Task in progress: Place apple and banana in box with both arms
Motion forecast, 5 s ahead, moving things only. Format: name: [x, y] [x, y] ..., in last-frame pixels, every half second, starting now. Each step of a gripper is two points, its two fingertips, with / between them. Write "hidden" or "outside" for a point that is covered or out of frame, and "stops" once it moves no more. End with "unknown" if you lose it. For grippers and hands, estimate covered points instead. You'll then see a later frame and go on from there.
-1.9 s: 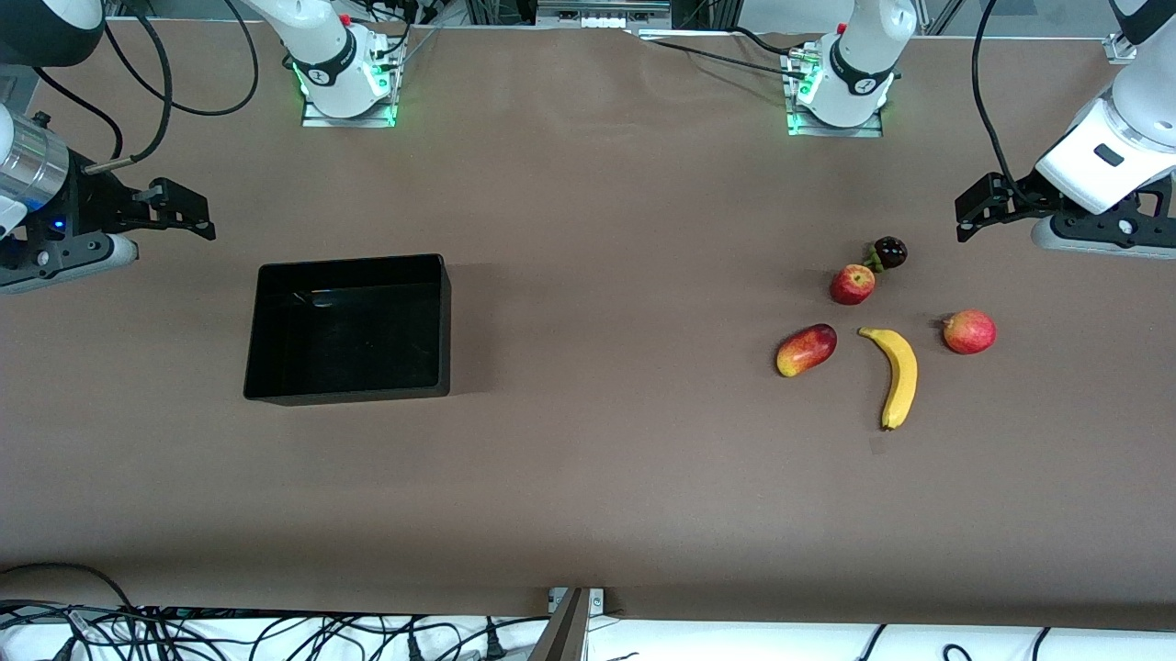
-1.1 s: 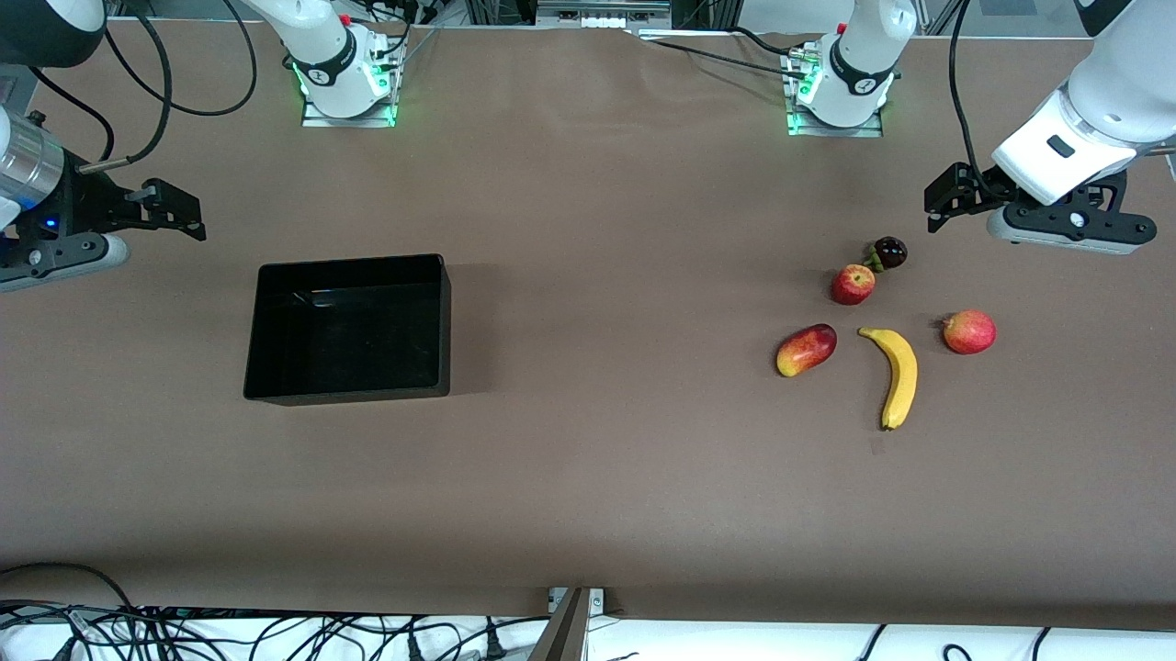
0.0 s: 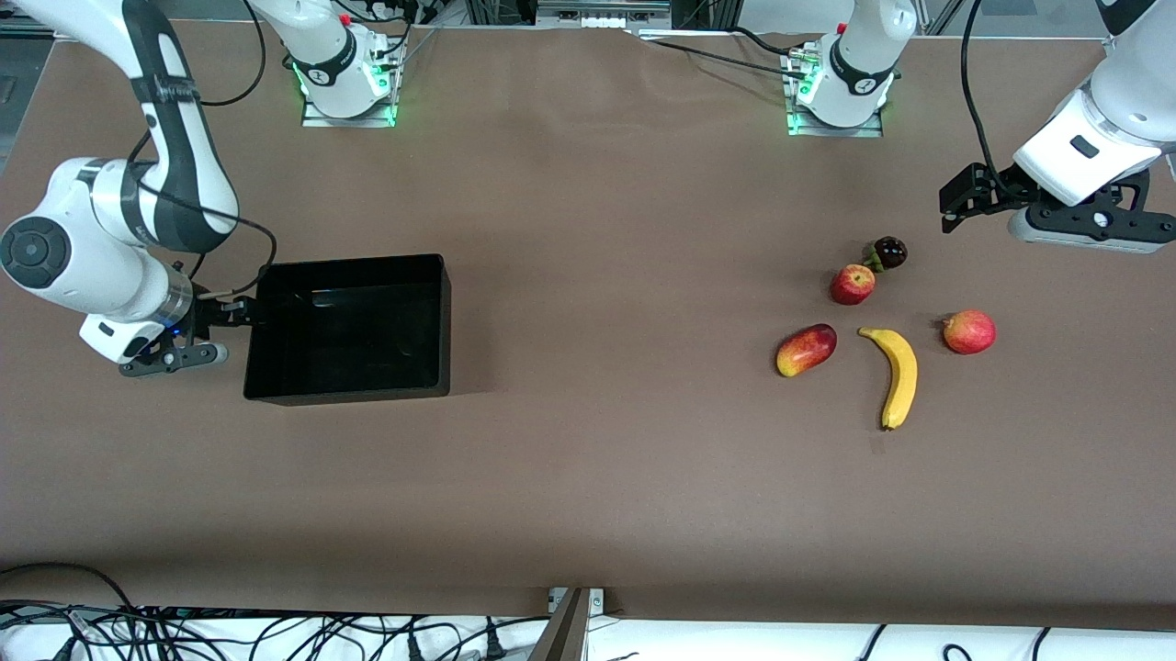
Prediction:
black box: [347, 329] [349, 329] [365, 332] [381, 336] [452, 341] [608, 319] [654, 317] [665, 319] stops
robot's left gripper: [947, 227]/[1022, 235] [951, 225]/[1026, 232] [950, 223]/[1025, 230] [950, 222]/[1025, 229] [950, 222]/[1025, 229] [950, 222]/[1025, 229] [950, 222]/[1025, 229] [932, 218]/[1003, 225] [855, 279]/[911, 288] [829, 289]/[877, 296] [840, 285]/[873, 293]
robot's right gripper: [206, 340]/[260, 330] [223, 332]/[270, 325] [247, 323]/[265, 320] [257, 328]/[260, 328] [344, 338]/[347, 337] [523, 300]/[526, 300] [560, 297]/[563, 297] [577, 297]/[580, 297] [554, 311]/[584, 311] [400, 333]/[460, 340] [270, 291]/[335, 291]

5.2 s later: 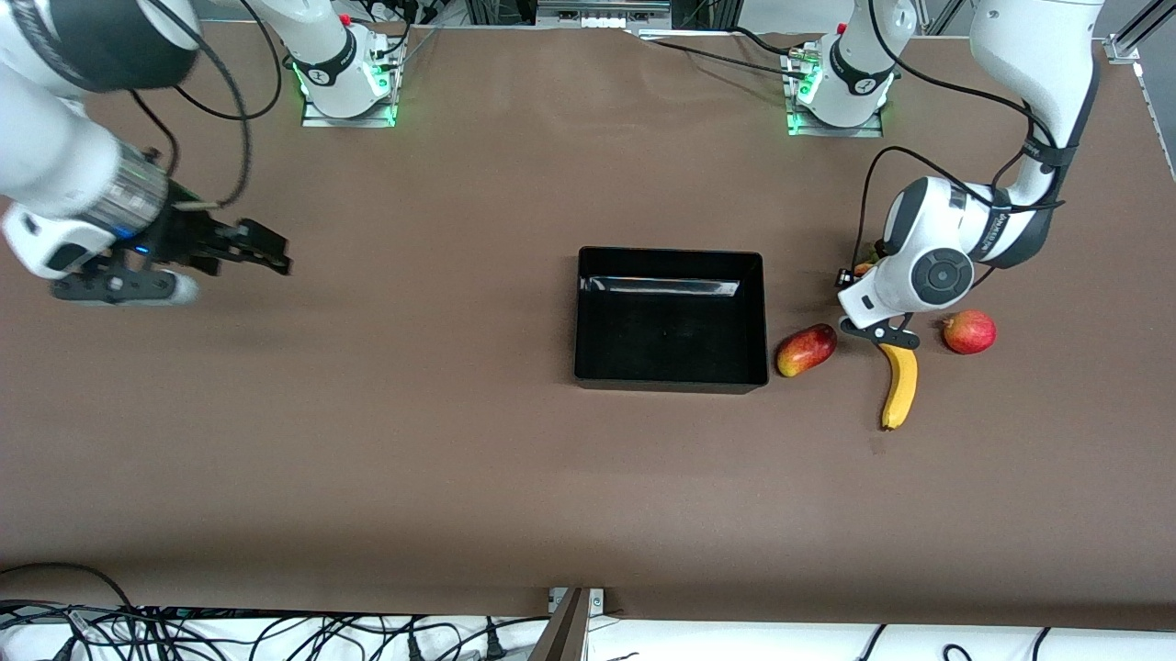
red apple: [860, 279] [824, 275] [727, 275] [714, 287] stops
yellow banana: [895, 375] [895, 375] [895, 375] [895, 375] [895, 375] [895, 375] [892, 370] [885, 362] [873, 346] [777, 312] [695, 299]
robot's left gripper: [845, 286]/[878, 293] [803, 278]/[838, 288] [704, 279]/[739, 284] [695, 291]/[727, 295] [708, 294]/[759, 298] [865, 324]/[924, 334] [876, 364]/[924, 381] [882, 367]/[909, 382] [867, 354]/[882, 364] [765, 308]/[783, 315] [672, 308]/[689, 312]
robot's right gripper: [217, 275]/[283, 273] [163, 254]/[232, 246] [159, 261]/[232, 250] [138, 260]/[213, 250] [133, 263]/[209, 254] stops

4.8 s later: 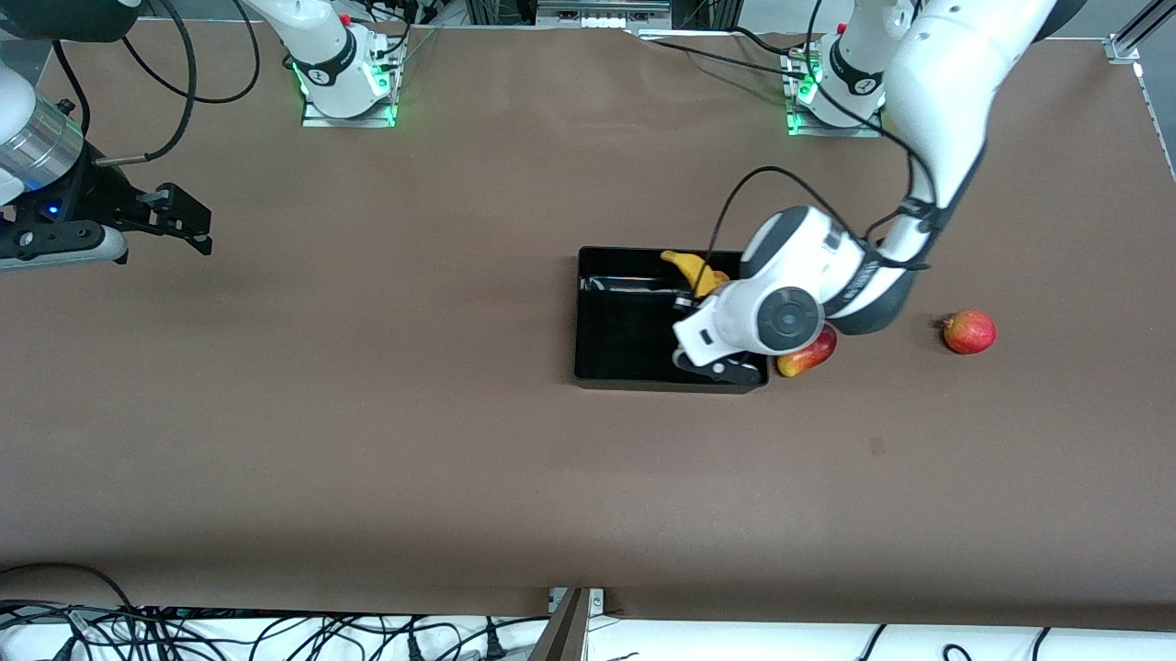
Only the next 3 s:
yellow banana: [704, 296] [679, 305] [663, 310] stops
robot's left gripper: [691, 309]/[709, 313] [660, 304]/[685, 308] [699, 314]/[752, 319] [895, 293]/[964, 293] [970, 271]/[1046, 264] [951, 250]/[1025, 244] [950, 243]/[1024, 236]

